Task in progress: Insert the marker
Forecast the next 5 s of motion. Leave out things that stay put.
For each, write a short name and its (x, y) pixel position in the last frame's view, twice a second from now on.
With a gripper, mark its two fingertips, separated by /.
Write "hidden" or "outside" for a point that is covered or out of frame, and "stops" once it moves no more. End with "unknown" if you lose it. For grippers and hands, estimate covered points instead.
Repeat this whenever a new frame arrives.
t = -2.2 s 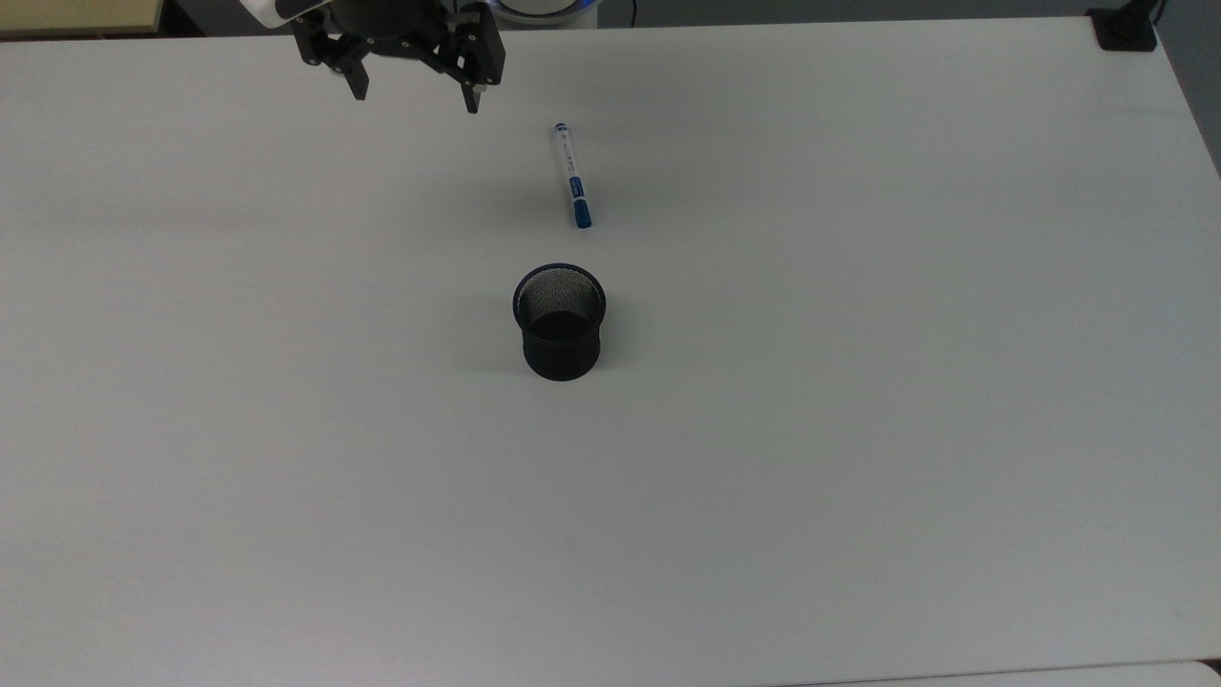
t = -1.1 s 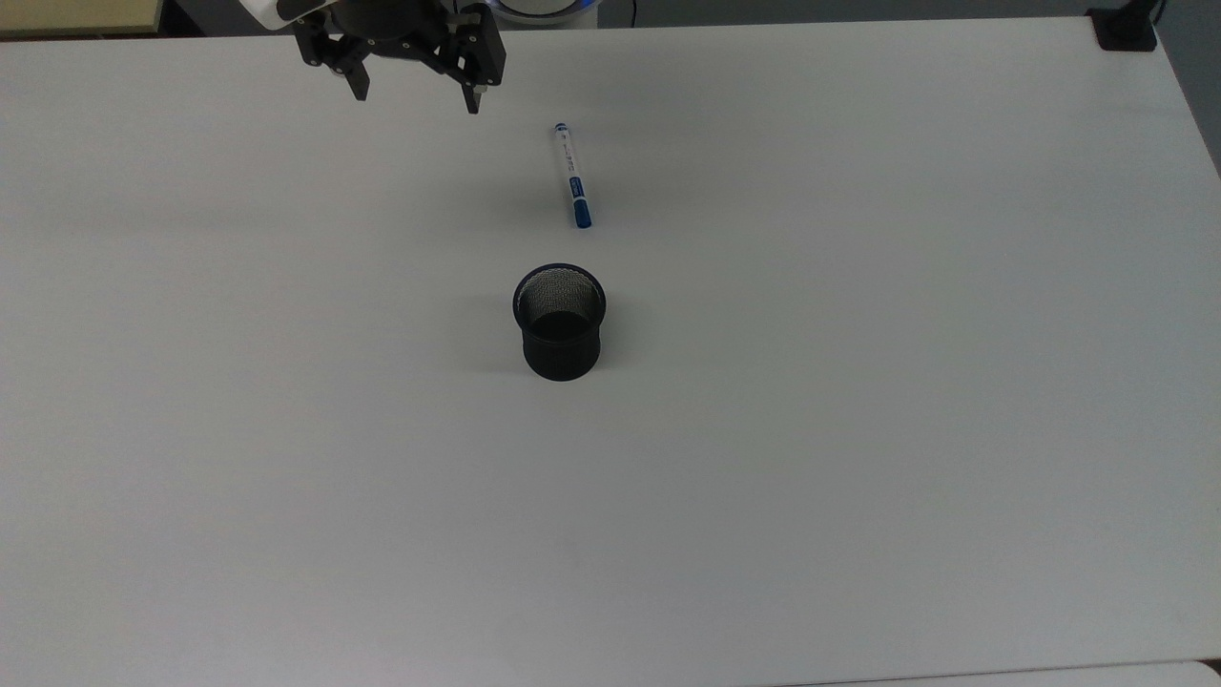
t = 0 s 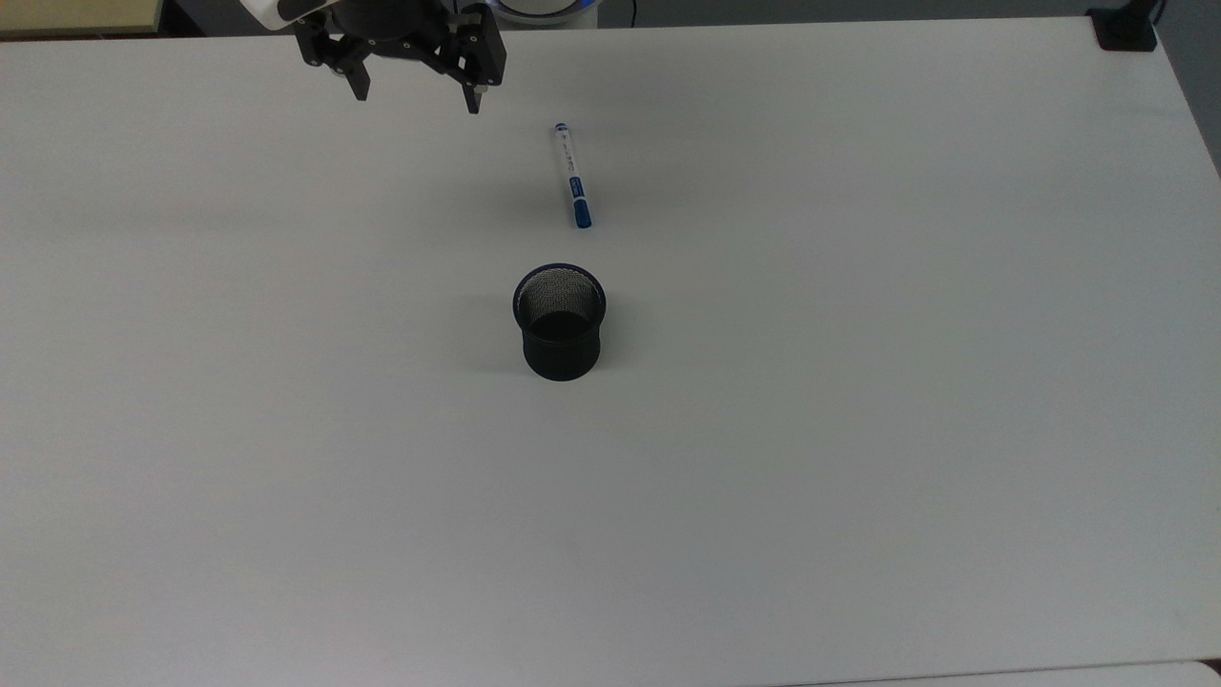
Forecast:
black two-finger gripper: (361, 99)/(475, 113) (361, 99)/(475, 113) (359, 97)/(471, 111) (358, 97)/(471, 111) (357, 98)/(469, 111) (360, 104)/(474, 106) (401, 115)/(512, 108) (501, 140)/(602, 131) (565, 178)/(654, 171) (572, 201)/(655, 198) (570, 211)/(650, 212)

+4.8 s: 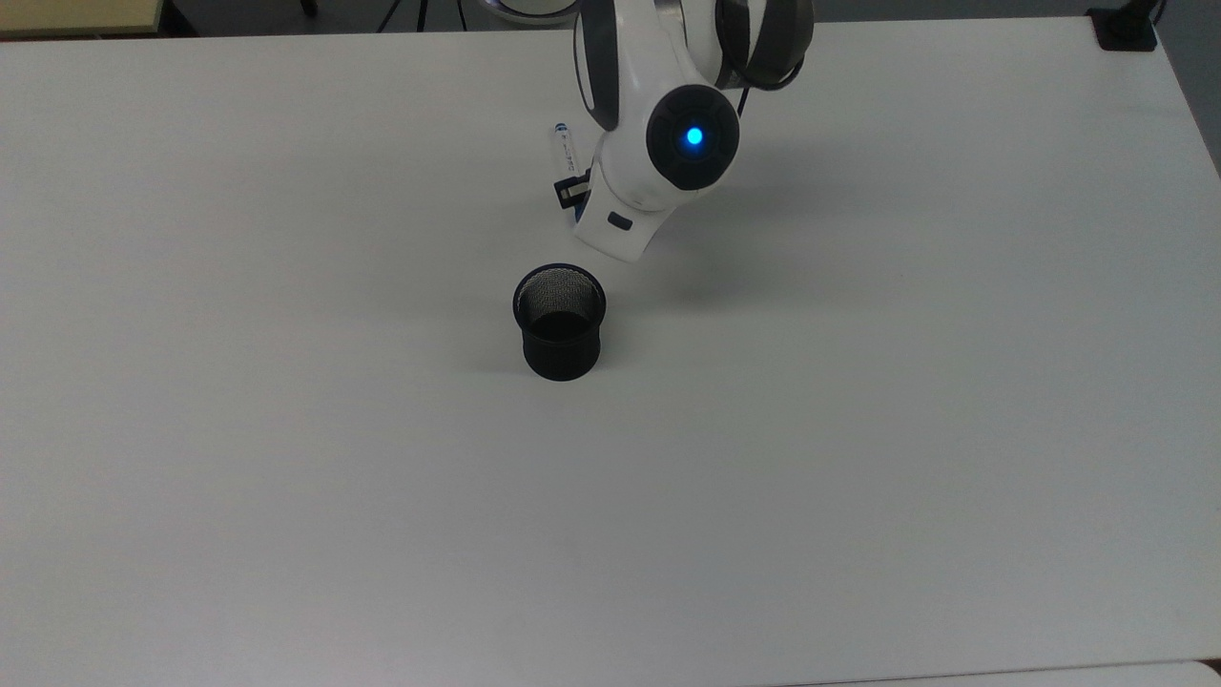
blue and white marker: (572, 176) (572, 176) (572, 176) (569, 177) (568, 177) (556, 178) (524, 210) (505, 257) (521, 308) (545, 329) (564, 328)
black two-finger gripper: (576, 208)/(656, 208) (561, 215)/(640, 217) (561, 217)/(630, 219) (578, 213)/(603, 213) (582, 210)/(597, 210) (562, 210)/(582, 210) (517, 236)/(541, 234) (491, 281)/(518, 281) (506, 333)/(533, 334) (534, 349)/(561, 350) (515, 314)/(599, 321)

